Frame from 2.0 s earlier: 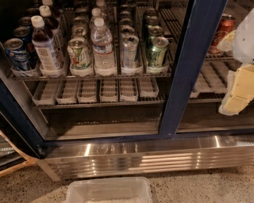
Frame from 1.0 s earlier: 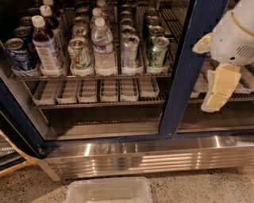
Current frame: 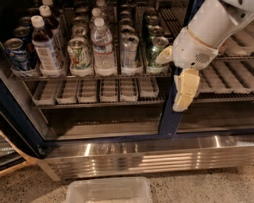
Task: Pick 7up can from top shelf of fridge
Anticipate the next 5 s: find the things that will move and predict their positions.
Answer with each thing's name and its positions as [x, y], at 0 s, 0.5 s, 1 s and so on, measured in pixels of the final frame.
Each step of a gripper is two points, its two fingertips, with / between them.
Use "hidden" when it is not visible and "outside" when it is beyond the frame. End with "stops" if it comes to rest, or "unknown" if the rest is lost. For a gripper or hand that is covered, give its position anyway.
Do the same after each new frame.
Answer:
robot gripper with yellow fingers: [156, 61]/[177, 110] [148, 65]/[165, 122] [135, 68]/[145, 138] [124, 60]/[132, 130] [113, 52]/[118, 122] [102, 53]/[104, 121] [91, 73]/[88, 134] [93, 72]/[87, 132] [88, 67]/[79, 130] [81, 61]/[69, 126] [76, 56]/[63, 123]

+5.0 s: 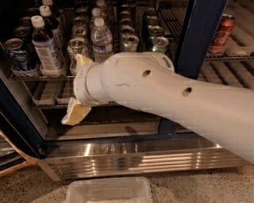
robot gripper with yellow fingers: [76, 56]/[63, 123] [77, 45]/[58, 106] [79, 39]/[56, 97] [76, 38]/[54, 97] [75, 31]/[54, 90] [77, 20]/[56, 80] [78, 18]/[58, 78] [84, 32]/[61, 88] [88, 42]/[63, 95] [87, 39]/[59, 90] [87, 37]/[55, 83]

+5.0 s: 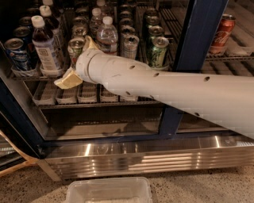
white and green 7up can: [80, 55] [79, 55] [77, 54] [77, 54] [77, 54] [77, 54] [77, 54] [76, 52] [75, 49] [69, 25] [74, 30]
white and green 7up can: [82, 42] [80, 42] [79, 42] [77, 42] [75, 42] [76, 42] [77, 42] [79, 42] [81, 42] [80, 52] [80, 55]
robot gripper with yellow fingers: [87, 37]/[55, 83] [88, 38]/[53, 79] [88, 39]/[51, 76] [87, 39]/[56, 68] [85, 40]/[63, 58] [84, 41]/[63, 58] [83, 43]/[63, 58] [82, 41]/[63, 56] [82, 38]/[62, 53] [75, 9]/[52, 30] [79, 12]/[56, 35]

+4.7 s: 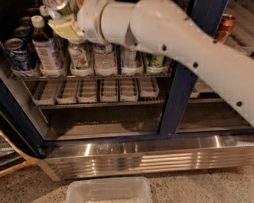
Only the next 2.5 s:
white and green 7up can: [67, 17] [77, 36] [88, 54] [95, 69] [98, 78] [100, 86]
robot gripper with yellow fingers: [72, 0]/[49, 23] [83, 18]/[60, 41] [94, 35]/[71, 59] [102, 50]/[79, 75] [104, 57]/[81, 84] [106, 65]/[83, 94]

